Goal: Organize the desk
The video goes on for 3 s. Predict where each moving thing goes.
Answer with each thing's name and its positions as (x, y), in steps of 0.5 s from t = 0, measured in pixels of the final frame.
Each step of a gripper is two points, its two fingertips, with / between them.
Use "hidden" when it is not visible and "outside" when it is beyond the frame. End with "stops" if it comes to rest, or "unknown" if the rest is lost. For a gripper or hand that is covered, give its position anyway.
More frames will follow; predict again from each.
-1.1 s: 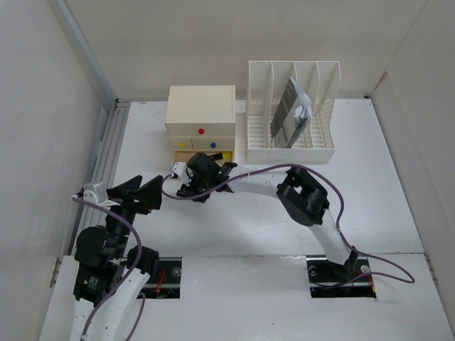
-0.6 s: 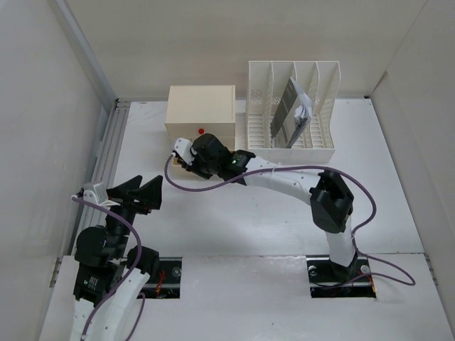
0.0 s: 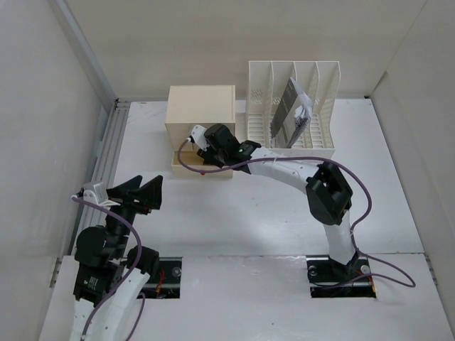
cream drawer with red knob: (203, 164) (203, 164) (203, 162) (204, 152) stops
robot's left gripper: (140, 175)/(160, 175) (140, 175)/(160, 175) (140, 175)/(160, 175) (140, 175)/(160, 175) (140, 175)/(159, 175) (139, 175)/(160, 175) (148, 169)/(173, 168)
robot's right gripper: (215, 156)/(220, 146) (206, 168)/(206, 168) (215, 169)/(215, 169) (225, 156)/(225, 156) (231, 157)/(231, 157) (210, 171)/(209, 145) (249, 140)/(269, 117)

